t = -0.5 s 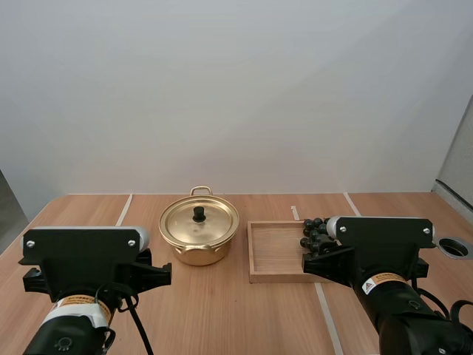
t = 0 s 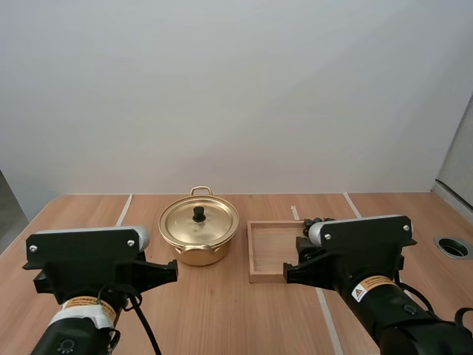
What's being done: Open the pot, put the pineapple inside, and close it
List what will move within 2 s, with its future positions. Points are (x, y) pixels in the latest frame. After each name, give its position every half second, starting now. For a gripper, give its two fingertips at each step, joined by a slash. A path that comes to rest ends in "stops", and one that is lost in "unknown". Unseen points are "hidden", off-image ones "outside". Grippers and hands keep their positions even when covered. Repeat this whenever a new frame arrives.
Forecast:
robot's left gripper: (110, 242)/(138, 240) (138, 250)/(138, 250) stops
robot's right gripper: (300, 244)/(342, 240) (307, 237)/(351, 233) (317, 247)/(363, 245) (340, 247)/(341, 247) (340, 247)/(340, 247)

